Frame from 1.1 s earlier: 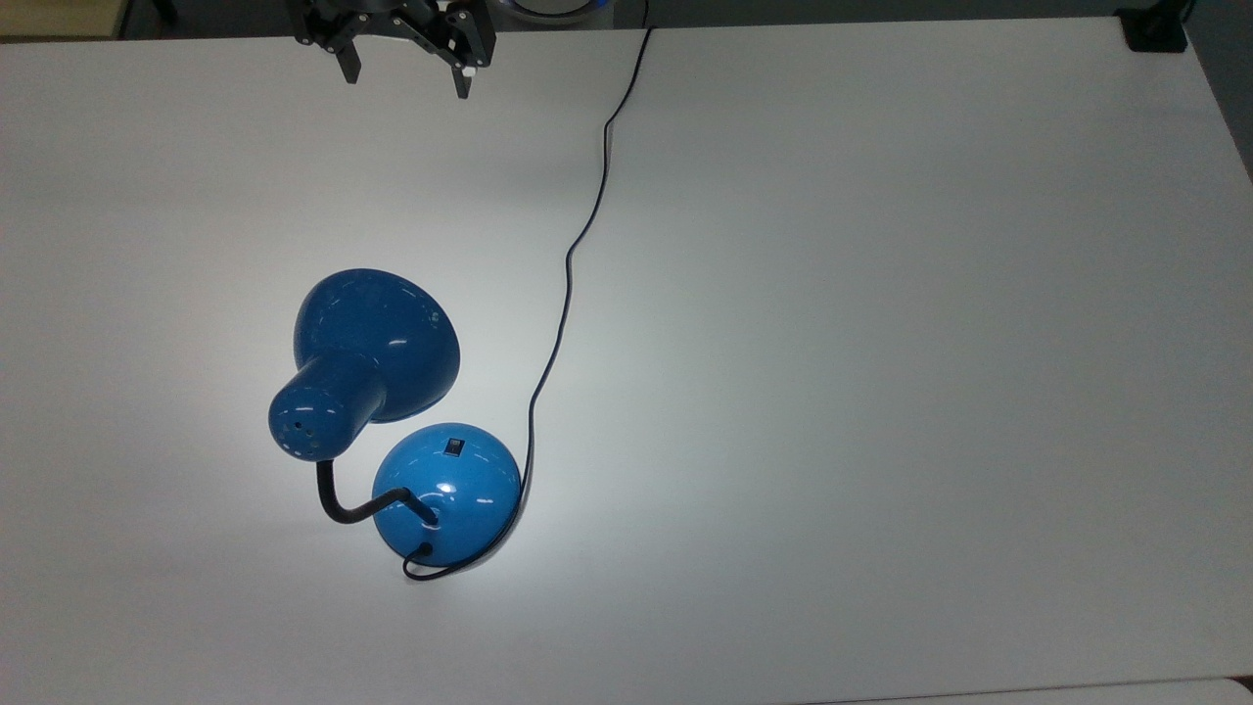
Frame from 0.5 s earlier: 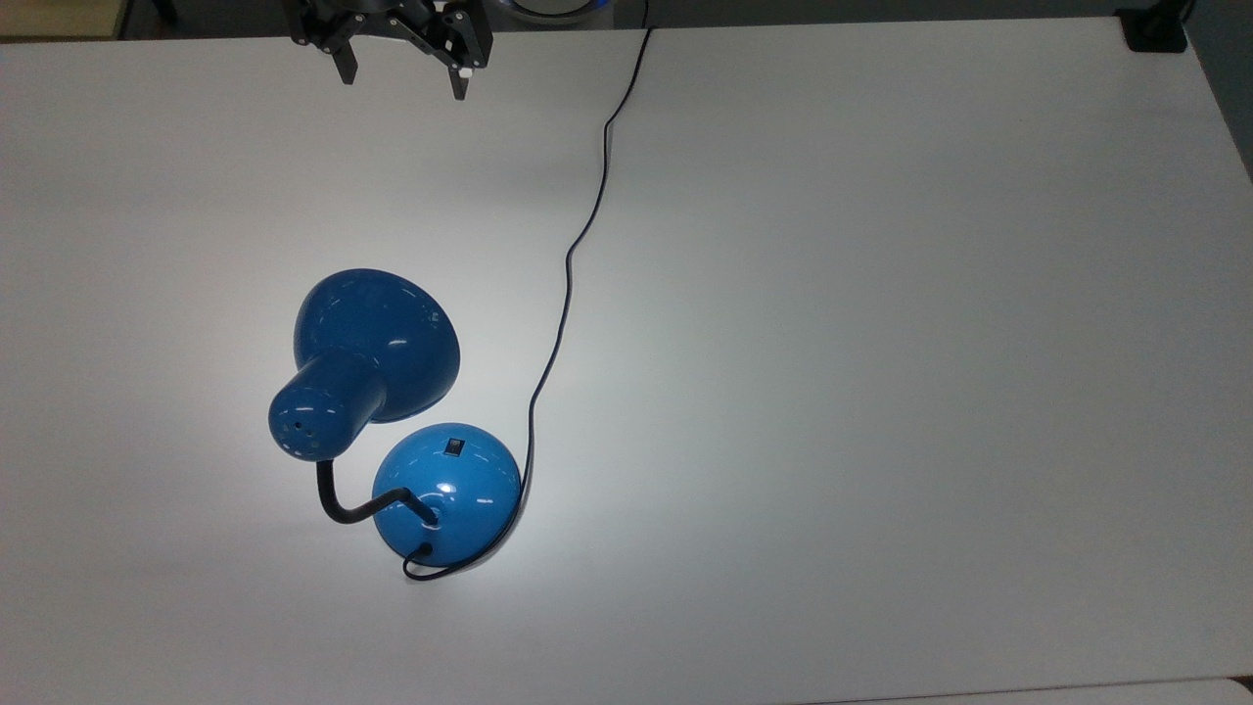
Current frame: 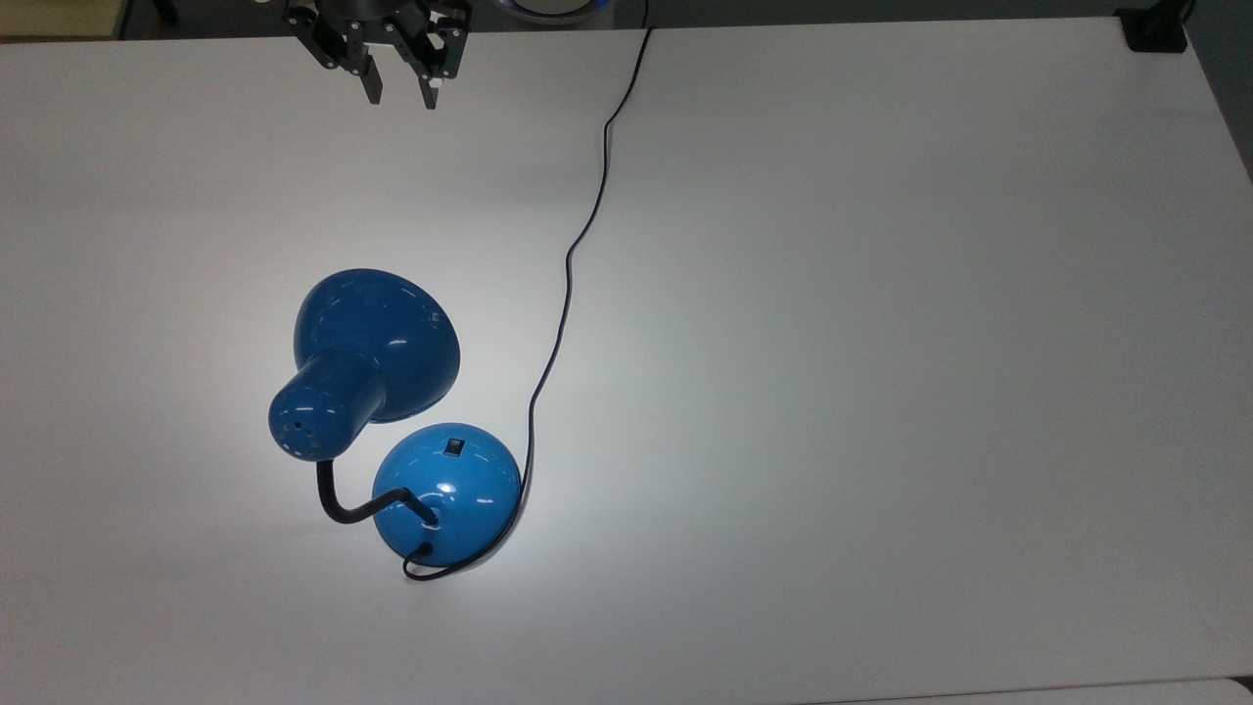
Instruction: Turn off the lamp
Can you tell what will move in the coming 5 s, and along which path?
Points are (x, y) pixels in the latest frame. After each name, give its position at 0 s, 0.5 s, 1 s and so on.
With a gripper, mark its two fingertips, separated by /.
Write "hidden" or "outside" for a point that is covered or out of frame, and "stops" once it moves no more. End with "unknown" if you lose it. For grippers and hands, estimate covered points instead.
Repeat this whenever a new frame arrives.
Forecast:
black robot gripper: (374, 102)/(431, 108) (393, 208)/(401, 210) (425, 329)/(433, 329) (455, 411)/(463, 411) (455, 444)/(463, 444) (463, 452)/(471, 452) (466, 450)/(474, 450) (467, 447)/(475, 447) (462, 439)/(470, 439) stops

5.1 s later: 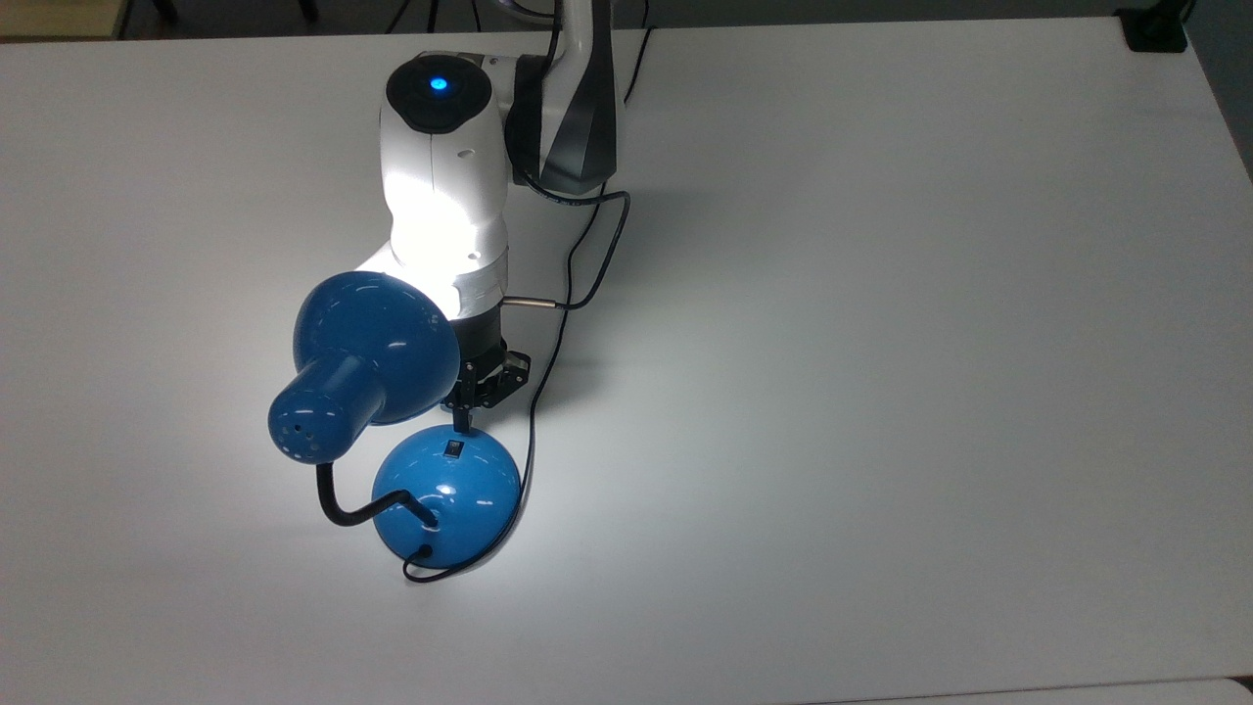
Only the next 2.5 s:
black robot gripper: (458, 431)/(466, 431) (461, 437)/(469, 437) (454, 449)/(462, 449) (454, 450)/(462, 450) (454, 437)/(462, 437) (440, 329)/(481, 334)

